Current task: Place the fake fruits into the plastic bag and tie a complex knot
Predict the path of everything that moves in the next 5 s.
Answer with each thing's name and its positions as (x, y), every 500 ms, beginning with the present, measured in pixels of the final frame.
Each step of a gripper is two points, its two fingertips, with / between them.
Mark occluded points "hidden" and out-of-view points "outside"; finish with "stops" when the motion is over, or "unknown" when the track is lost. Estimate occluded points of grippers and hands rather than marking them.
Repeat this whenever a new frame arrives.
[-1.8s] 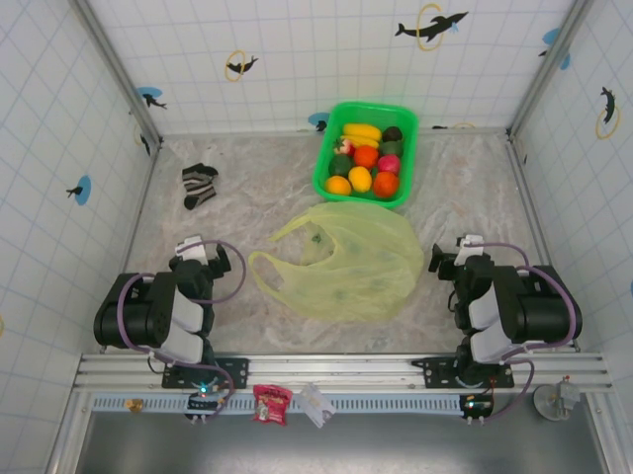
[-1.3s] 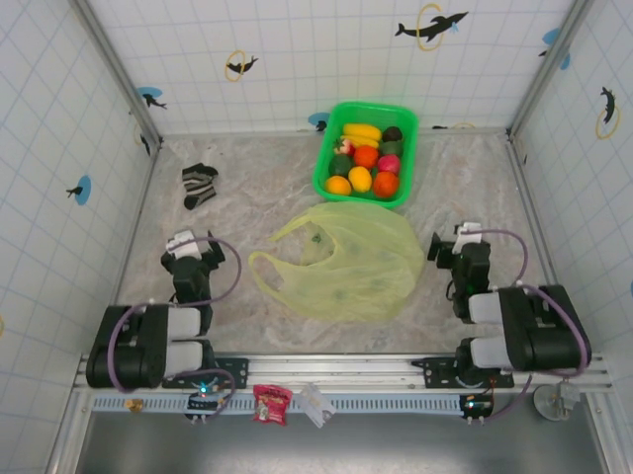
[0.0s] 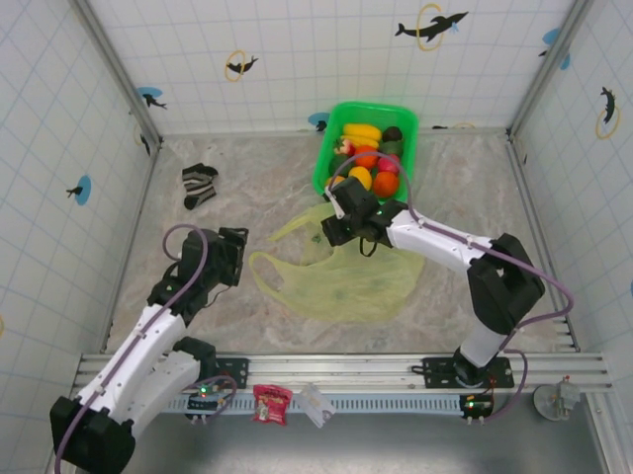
yellow-green plastic bag: (348, 265) (348, 265) (348, 266) (347, 266) (344, 266) (342, 266) (342, 266) (342, 266) (341, 266) (338, 264) (333, 265)
robot's left gripper: (240, 260)/(245, 230) (254, 266)/(256, 239) (262, 264)/(263, 242) (257, 260)/(259, 244) (262, 223)/(262, 223) (261, 215)/(263, 211) (247, 233)/(251, 213) (258, 256)/(263, 237) (262, 257)/(265, 239) (261, 246)/(263, 229) (262, 229)/(262, 229)
robot's right gripper: (325, 230)/(346, 219) (330, 228)/(351, 217) (331, 229)/(350, 220) (333, 223)/(349, 215) (352, 198)/(365, 194) (351, 203)/(363, 198) (344, 212)/(358, 206) (345, 212)/(360, 205) (343, 215)/(360, 208) (340, 219)/(356, 212) (347, 207)/(363, 201)

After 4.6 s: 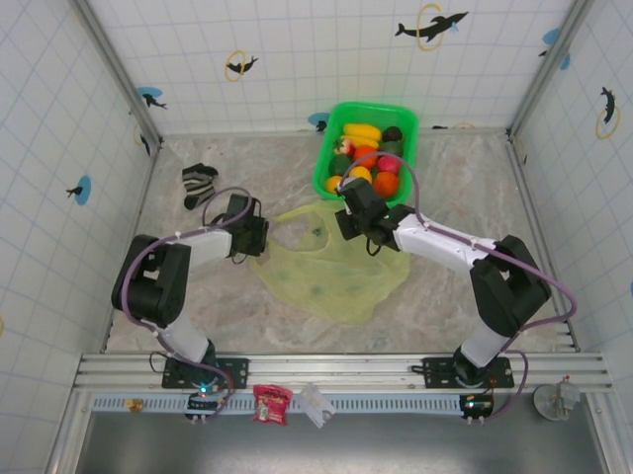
yellow-green plastic bag: (337, 264) (331, 266) (279, 241) (276, 227) (282, 218) (294, 202) (298, 203) (296, 207) (299, 207) (307, 209) (311, 217)
robot's left gripper: (263, 240)/(265, 228) (262, 222)/(262, 221) (274, 125)/(274, 125) (314, 140)/(314, 140) (311, 199)/(311, 199) (299, 180)/(299, 180) (291, 219)/(293, 221) (282, 207)/(293, 216) (278, 203)/(280, 204) (272, 197)/(272, 197) (278, 189)/(278, 189)
robot's right gripper: (340, 219)/(356, 212) (354, 199)/(370, 194) (338, 191)/(354, 186) (332, 170)/(356, 168) (326, 214)/(326, 214) (337, 179)/(337, 179) (332, 231)/(332, 231) (334, 227)/(335, 227) (336, 226)/(336, 226) (333, 228)/(355, 209) (378, 170)/(388, 170)

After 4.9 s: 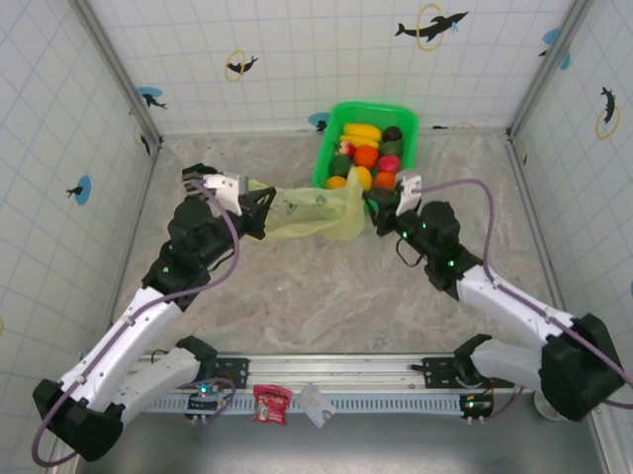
yellow-green plastic bag: (313, 210) (307, 234) (299, 245) (299, 244) (302, 240) (306, 237) (308, 237) (308, 238) (308, 238) (309, 237) (318, 226)
green plastic basket of fake fruits: (366, 154) (366, 154) (382, 159) (420, 172) (465, 188) (468, 189) (462, 186) (464, 193) (468, 205) (473, 215) (473, 215)
red-orange round fake fruit: (366, 157) (366, 157) (382, 160) hidden hidden hidden (457, 185) (459, 195) (462, 209) (465, 221) (465, 221)
dark green fake avocado: (340, 166) (340, 166) (355, 166) (391, 176) (433, 190) (436, 191) (431, 196) (432, 208) (436, 222) (440, 235) (440, 235)
red and yellow fake strawberry: (344, 148) (344, 148) (363, 149) hidden hidden hidden hidden hidden hidden (440, 213) hidden
robot's left gripper: (274, 190)/(274, 190) (279, 182)/(280, 182) (279, 176)/(279, 176) (277, 170)/(277, 170) (286, 166)/(286, 166) (287, 162)/(287, 162) (287, 162)/(287, 162) (286, 164)/(286, 164) (293, 169)/(293, 169) (291, 166)/(291, 166) (291, 183)/(291, 183)
robot's right gripper: (363, 194)/(374, 189) (398, 165)/(422, 172) (412, 166)/(432, 172) (486, 208)/(509, 219) (425, 163)/(449, 172) (415, 158)/(434, 166) (414, 178)/(419, 179) (415, 222)/(427, 222) (346, 211)/(372, 202) (285, 234)/(304, 219) (359, 168)/(359, 167)

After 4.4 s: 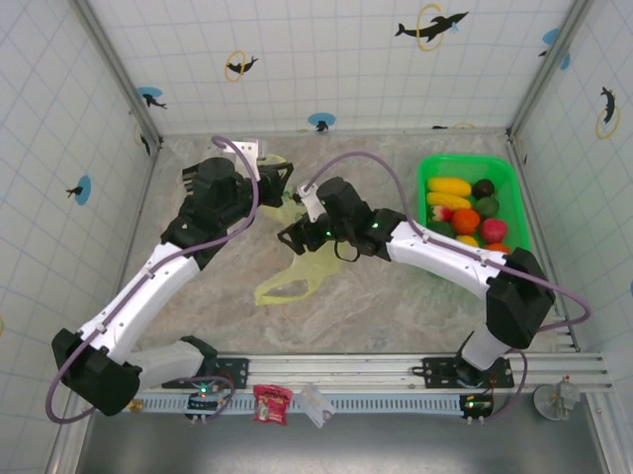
yellow-green plastic bag: (308, 239) (316, 227) (325, 216) (332, 208) (330, 213) (334, 218) (335, 218) (335, 222) (335, 223) (332, 225) (327, 221)
red-orange round fake fruit: (465, 221) (465, 221) (465, 221) (465, 221) (465, 221) hidden (464, 221) (463, 220) (454, 189) (369, 215) (335, 230)
robot's left gripper: (291, 167)/(291, 167) (289, 178)/(289, 178) (306, 216)/(306, 217) (321, 241)/(321, 241) (323, 212)/(323, 212) (325, 208)/(325, 208) (325, 207)/(325, 207) (326, 203)/(326, 203) (326, 198)/(326, 198) (323, 198)/(323, 198) (321, 200)/(321, 200)
robot's right gripper: (281, 235)/(304, 218) (353, 175)/(354, 175) (373, 141)/(373, 141) (357, 186)/(370, 182) (361, 192)/(381, 184) (430, 202)/(454, 211) (456, 206)/(484, 218) (452, 218)/(473, 228) (451, 190)/(473, 198) (352, 216)/(369, 209) (319, 248)/(334, 238)

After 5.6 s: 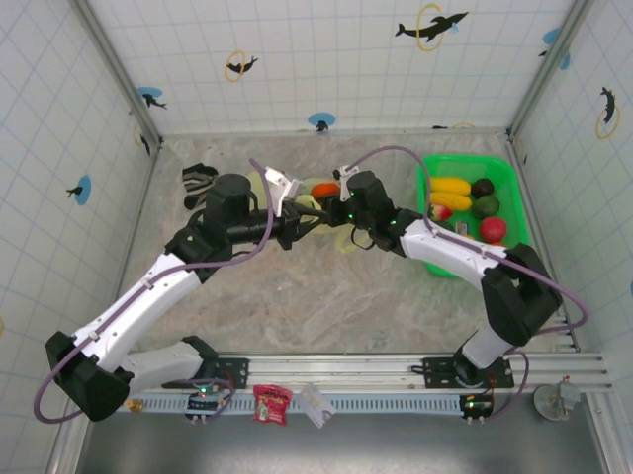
red-orange round fake fruit: (325, 196) (327, 204) (329, 213) (330, 213) (330, 212) (330, 212) (330, 212) (330, 212) (330, 213) hidden (329, 216)
dark green fake avocado: (440, 235) hidden hidden hidden (440, 235) (440, 234) (441, 227) (445, 195) (355, 201) (332, 208) (311, 210)
robot's left gripper: (325, 217)/(325, 217) (325, 222)/(325, 222) (321, 217)/(321, 217) (322, 210)/(322, 210) (324, 202)/(324, 202) (324, 200)/(324, 200) (324, 198)/(324, 198) (324, 198)/(324, 198) (322, 197)/(322, 197) (319, 198)/(319, 198) (319, 201)/(319, 202)
robot's right gripper: (314, 201)/(333, 197) (319, 207)/(349, 204) (319, 203)/(336, 199) (369, 185)/(381, 183) (434, 198)/(450, 208) (435, 218)/(453, 233) (433, 220)/(450, 234) (436, 186)/(455, 198) (346, 198)/(361, 192) (319, 216)/(337, 208) (300, 204)/(318, 200)

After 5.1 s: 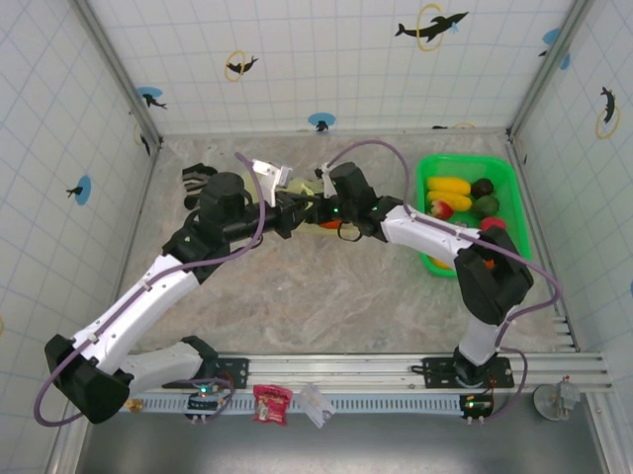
red and yellow fake strawberry: (440, 209) (440, 209) (440, 209) hidden (440, 209) (440, 209) (440, 209) (438, 189) (387, 196) (325, 213) hidden
robot's right gripper: (297, 206)/(315, 203) (306, 208)/(324, 205) (321, 197)/(332, 194) (394, 155)/(405, 159) (440, 202)/(452, 220) (437, 201)/(444, 224) (435, 201)/(441, 221) (438, 184)/(448, 203) (352, 179)/(367, 177) (315, 219)/(332, 212) (289, 214)/(308, 209)

